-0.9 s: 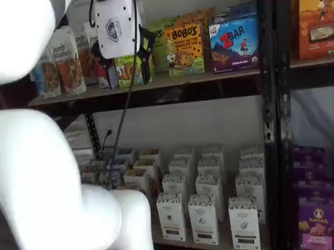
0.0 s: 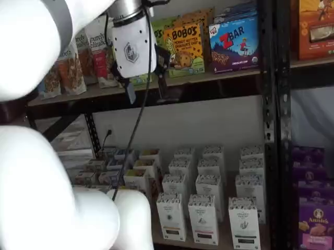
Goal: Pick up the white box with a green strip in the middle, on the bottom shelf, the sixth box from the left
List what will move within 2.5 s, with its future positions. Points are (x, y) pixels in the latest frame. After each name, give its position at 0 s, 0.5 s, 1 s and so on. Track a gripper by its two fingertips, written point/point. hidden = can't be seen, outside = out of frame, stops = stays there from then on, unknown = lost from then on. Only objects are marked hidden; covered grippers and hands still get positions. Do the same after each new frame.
gripper: (135, 97)/(164, 92) (146, 123)/(173, 121) (152, 153)/(178, 152) (156, 175)/(180, 174) (167, 191)/(189, 191) (186, 202)/(208, 202)

